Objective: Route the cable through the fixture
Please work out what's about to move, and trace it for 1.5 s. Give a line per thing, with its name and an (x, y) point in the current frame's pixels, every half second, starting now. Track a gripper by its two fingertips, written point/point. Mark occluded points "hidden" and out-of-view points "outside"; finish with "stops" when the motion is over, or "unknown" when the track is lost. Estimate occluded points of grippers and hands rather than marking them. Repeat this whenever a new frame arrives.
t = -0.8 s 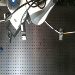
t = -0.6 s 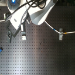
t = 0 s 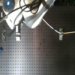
robot's right gripper: (23, 21)/(24, 20) (21, 21)/(21, 21) (19, 20)/(19, 19) (21, 20)/(21, 19)

